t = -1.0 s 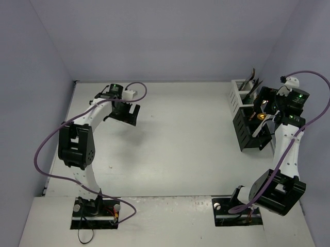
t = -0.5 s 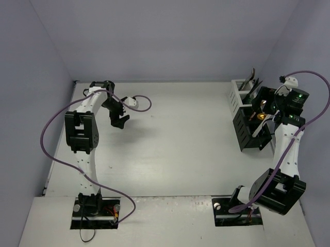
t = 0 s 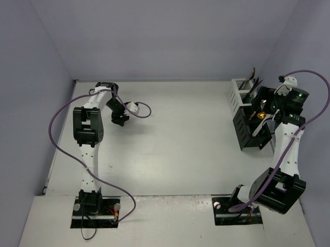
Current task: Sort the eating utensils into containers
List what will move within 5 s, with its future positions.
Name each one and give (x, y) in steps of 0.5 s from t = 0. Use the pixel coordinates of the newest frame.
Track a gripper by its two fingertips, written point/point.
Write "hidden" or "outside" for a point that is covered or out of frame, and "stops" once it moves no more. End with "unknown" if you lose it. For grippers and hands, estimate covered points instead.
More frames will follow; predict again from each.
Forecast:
white chopstick: (125, 123) (127, 123) (130, 123) (142, 104) (153, 101) (160, 108) (183, 104) (246, 98) (269, 112) (268, 115) (265, 118)
robot's left gripper: (125, 120)/(123, 127) (120, 127)/(119, 129) (127, 127)/(127, 128) (141, 108)/(141, 108) (152, 104)/(153, 104) (159, 112)/(160, 112) (147, 109)/(160, 112) (123, 105)/(141, 107) (119, 107)/(137, 110) stops
robot's right gripper: (252, 102)/(271, 105) (250, 102)/(269, 104) (221, 98)/(238, 94) (186, 86)/(199, 84) (160, 94)/(171, 90) (156, 93)/(162, 91) (164, 90)/(165, 90) (256, 81)/(257, 80) (270, 94)/(272, 94) stops

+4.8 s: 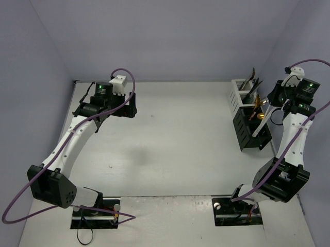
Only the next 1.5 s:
robot's left gripper: (118, 108)/(136, 111) (116, 107)/(133, 109) (110, 109)/(128, 107) (107, 113)/(125, 112)
robot's right gripper: (269, 96)/(270, 96) (271, 97)/(273, 97) (264, 105)/(275, 109) (216, 89)/(235, 82)

